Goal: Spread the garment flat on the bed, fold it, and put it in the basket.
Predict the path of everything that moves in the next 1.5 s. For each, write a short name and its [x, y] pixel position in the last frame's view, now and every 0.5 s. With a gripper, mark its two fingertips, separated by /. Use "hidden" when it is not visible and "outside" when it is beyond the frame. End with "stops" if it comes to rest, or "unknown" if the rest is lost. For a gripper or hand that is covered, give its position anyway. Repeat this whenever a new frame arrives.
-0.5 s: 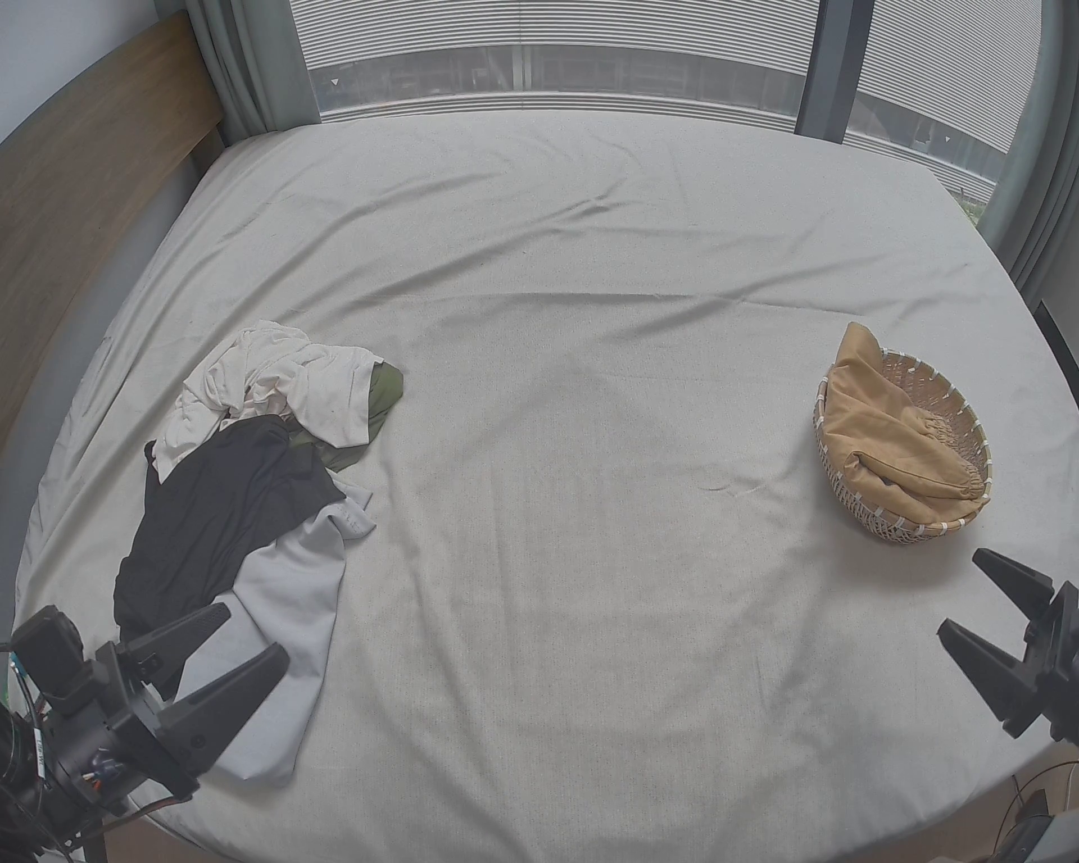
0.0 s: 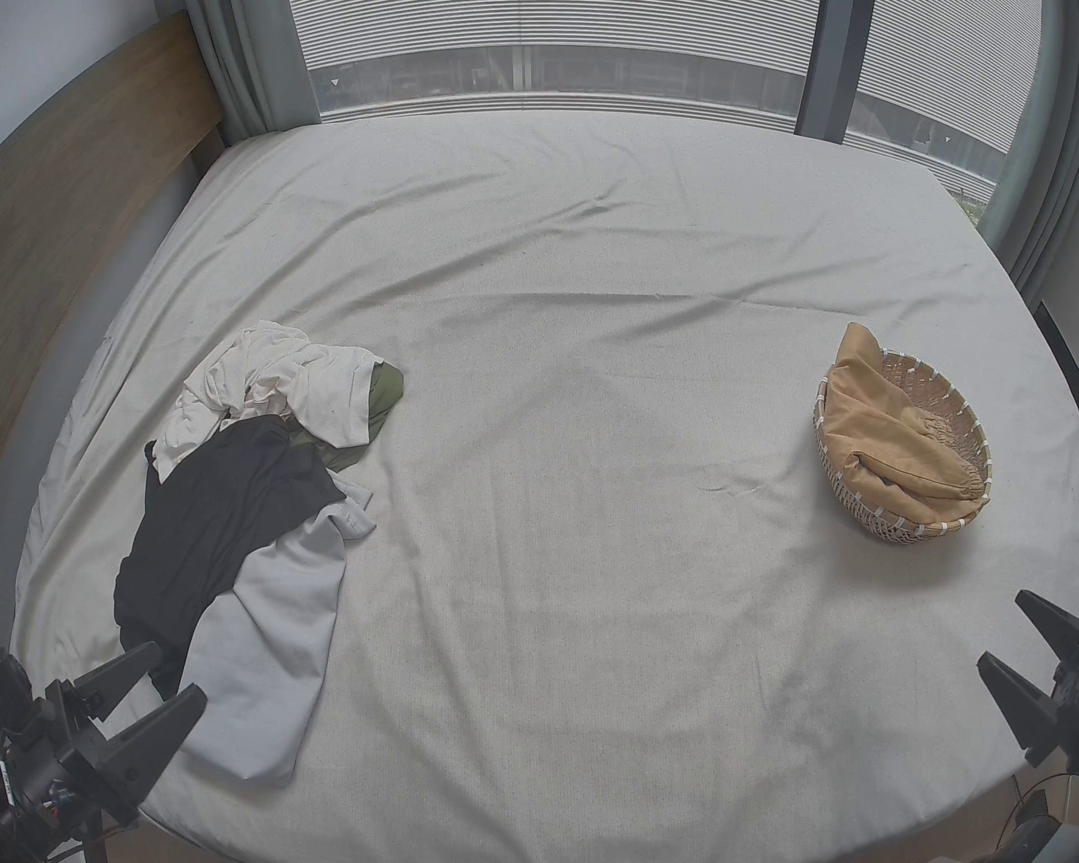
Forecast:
robot's left gripper: [150, 647]/[191, 692] [120, 723]/[163, 777] [74, 724]/[135, 774] [32, 713]/[103, 748]
robot's right gripper: [995, 651]/[1031, 593] [1003, 734]/[1048, 678] [1027, 710]/[1078, 677] [1023, 714]/[1077, 680]

